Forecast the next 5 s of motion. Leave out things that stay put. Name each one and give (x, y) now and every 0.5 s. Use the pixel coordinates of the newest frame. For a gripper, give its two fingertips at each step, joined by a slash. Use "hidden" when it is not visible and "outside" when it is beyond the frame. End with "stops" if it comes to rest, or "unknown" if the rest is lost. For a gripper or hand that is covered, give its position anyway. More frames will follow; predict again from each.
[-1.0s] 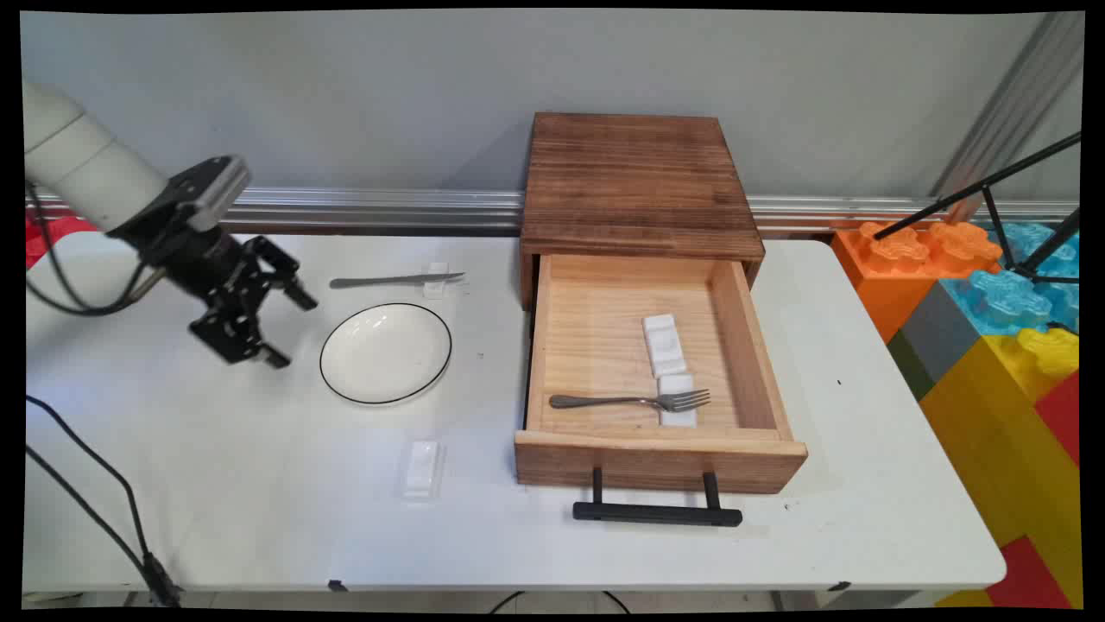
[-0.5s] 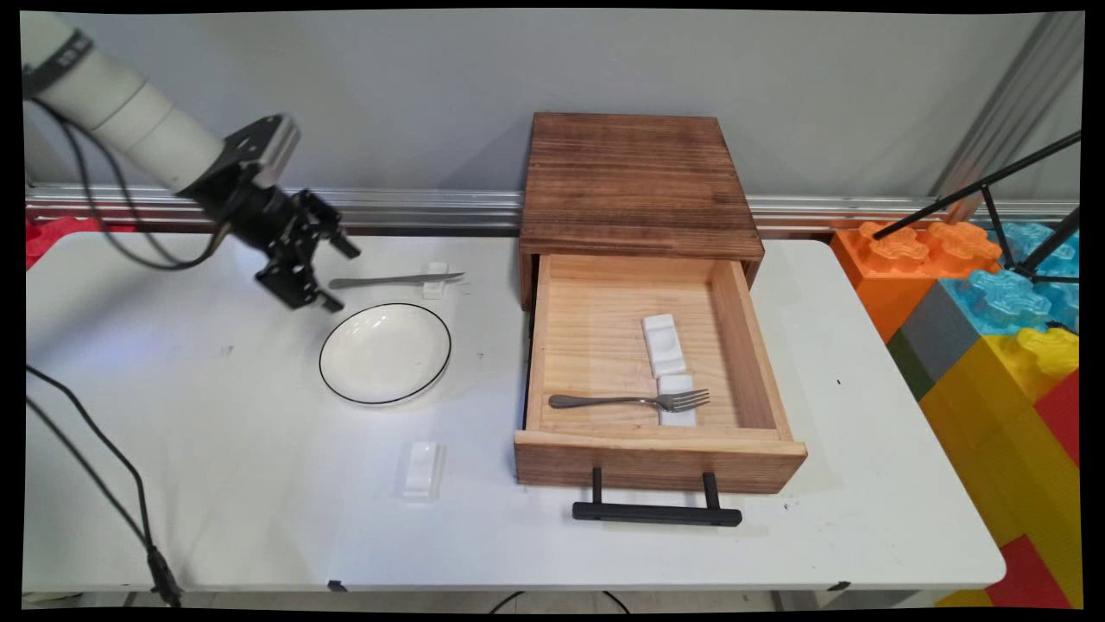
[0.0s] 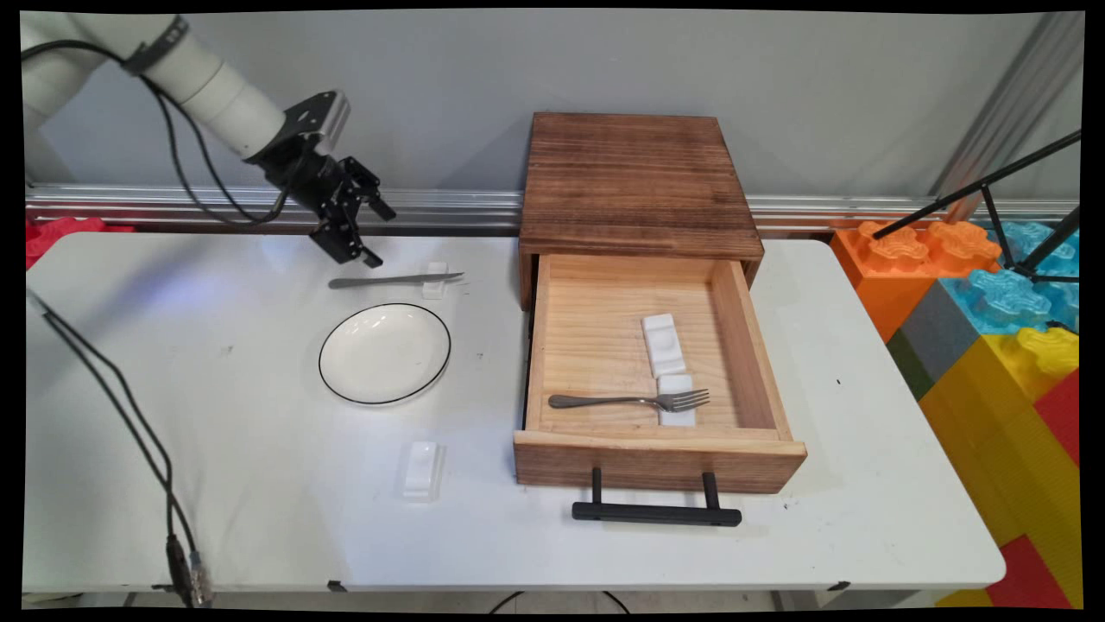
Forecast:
silver table knife: (397, 280) (397, 280) (397, 280) (397, 280) (397, 280) (396, 280) (394, 282) (394, 273) (394, 264) (394, 241) (414, 229)
black robot gripper: (380, 263)/(394, 216) (382, 259)/(393, 217) (384, 272)/(393, 233) (386, 280)/(399, 242) (389, 284)/(401, 252) (391, 285)/(398, 265) (389, 287)/(392, 278) (389, 278)/(393, 270) (390, 270)/(394, 261) (389, 249)/(392, 239) (409, 237)/(413, 227)

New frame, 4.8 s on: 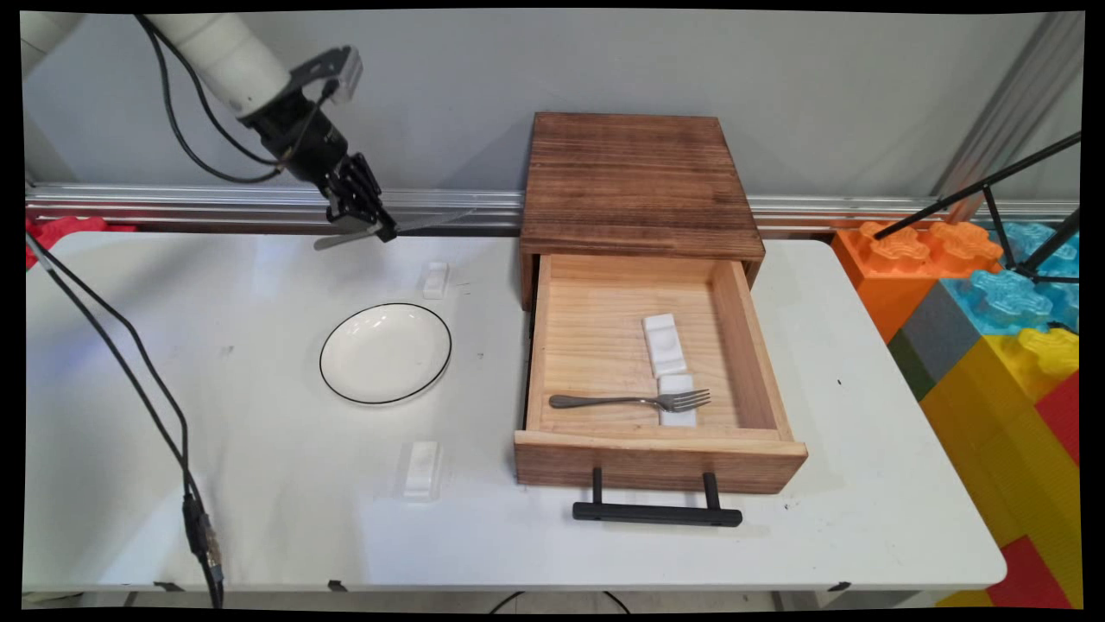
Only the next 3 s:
silver table knife: (395, 228) (446, 231) (558, 251) (633, 273) (649, 294) (659, 314) (649, 327)
black robot gripper: (390, 237)/(394, 226) (442, 240)/(446, 229) (547, 264)/(551, 251) (629, 283)/(631, 271) (644, 304)/(645, 292) (654, 324)/(654, 312) (646, 337)/(646, 325)

